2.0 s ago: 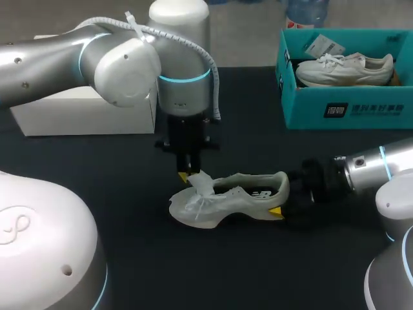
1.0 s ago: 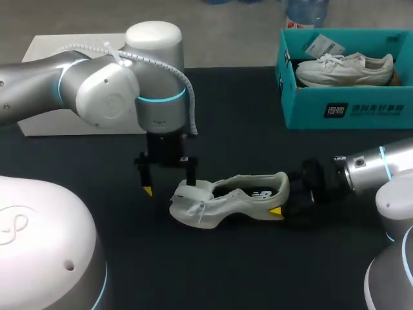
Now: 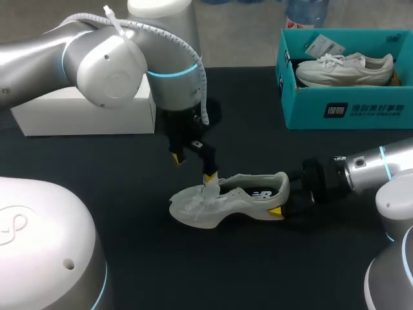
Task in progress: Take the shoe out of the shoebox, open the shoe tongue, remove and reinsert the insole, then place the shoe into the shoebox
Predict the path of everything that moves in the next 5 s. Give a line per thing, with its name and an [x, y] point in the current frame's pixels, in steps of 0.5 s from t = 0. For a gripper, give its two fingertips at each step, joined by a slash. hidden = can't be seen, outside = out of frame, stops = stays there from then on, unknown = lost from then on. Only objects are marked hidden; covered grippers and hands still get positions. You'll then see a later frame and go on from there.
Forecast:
robot's left gripper: [183, 163]/[208, 179] [193, 156]/[206, 178] [205, 160]/[209, 181] [221, 172]/[221, 174] [229, 170]/[229, 170] [246, 176]/[246, 176] [256, 182]/[256, 182] [257, 186]/[257, 186] [256, 192]/[256, 193] [248, 201]/[248, 201] [247, 203]/[246, 210]

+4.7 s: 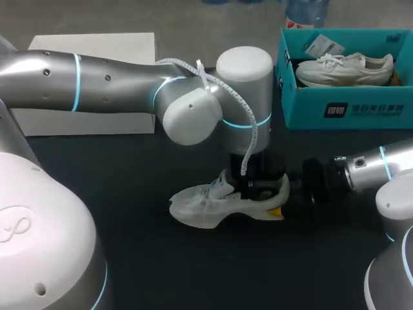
blue and black insole: [235, 198] [235, 198] [235, 198] [235, 198] [236, 196] [236, 194] [237, 188] [240, 189] [242, 189] stops
robot's left gripper: [247, 202]/[247, 205] [247, 202]/[247, 210] [248, 203]/[248, 204] [247, 198]/[247, 199] [245, 192]/[245, 194] [247, 187]/[247, 188] [246, 176]/[246, 177] [250, 180]/[250, 181] [252, 182]/[253, 185] [251, 181]/[252, 189] [252, 185]/[253, 196]

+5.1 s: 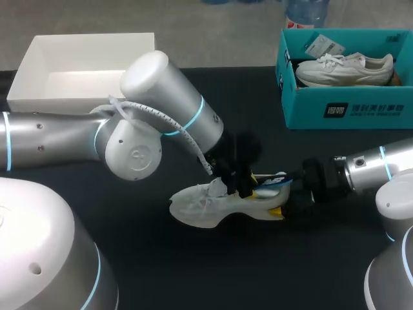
blue and black insole: [243, 191] [244, 191] [247, 187] [253, 177] [261, 165] [269, 156] [270, 154] [272, 149] [268, 146] [266, 140] [260, 132]
robot's left gripper: [253, 186]/[254, 197] [258, 189]/[259, 195] [261, 186]/[261, 187] [261, 168]/[261, 169] [266, 152]/[266, 153] [278, 143]/[279, 144] [279, 143]/[279, 144] [278, 130]/[279, 131] [267, 123]/[267, 123] [265, 112]/[264, 112] [247, 102]/[247, 102]

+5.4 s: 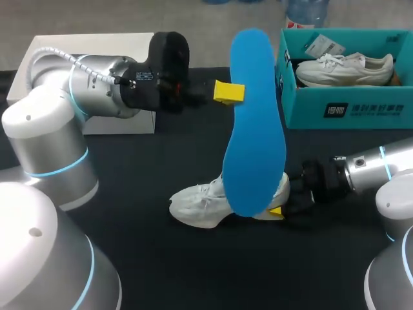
robot's right gripper: [269, 212]/[268, 188] [269, 212]/[268, 188] [270, 214]/[268, 186] [276, 208]/[273, 182] [277, 200]/[277, 175] [278, 196]/[276, 170] [274, 195]/[272, 169] [275, 195]/[272, 168] [273, 194]/[271, 167] [273, 194]/[271, 167] [266, 181]/[262, 155]

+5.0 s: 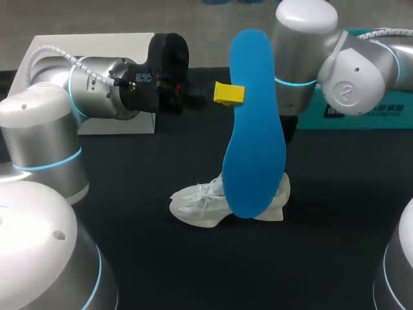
white sneaker: [230, 200] [230, 200] [230, 200] [230, 200] [228, 195] [231, 188] [234, 181] [235, 177] stops
robot's right gripper: [268, 182]/[263, 155] [248, 184]/[244, 160] [244, 191]/[241, 172] [242, 186]/[242, 184] [242, 184]/[243, 183] [245, 176]/[246, 175] [248, 177]/[249, 177] [247, 178]/[248, 178] [248, 175]/[249, 175] [247, 177]/[248, 177] [240, 178]/[254, 179]

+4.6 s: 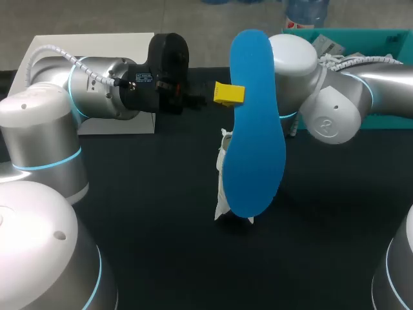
robot's right gripper: [247, 179]/[248, 179] [238, 175]/[256, 176] [248, 169]/[276, 168] [253, 166]/[278, 167] [259, 138]/[276, 148] [269, 115]/[283, 131] [273, 112]/[285, 130] [273, 109]/[284, 128] [270, 90]/[277, 116] [270, 70]/[273, 97] [268, 68]/[269, 95]

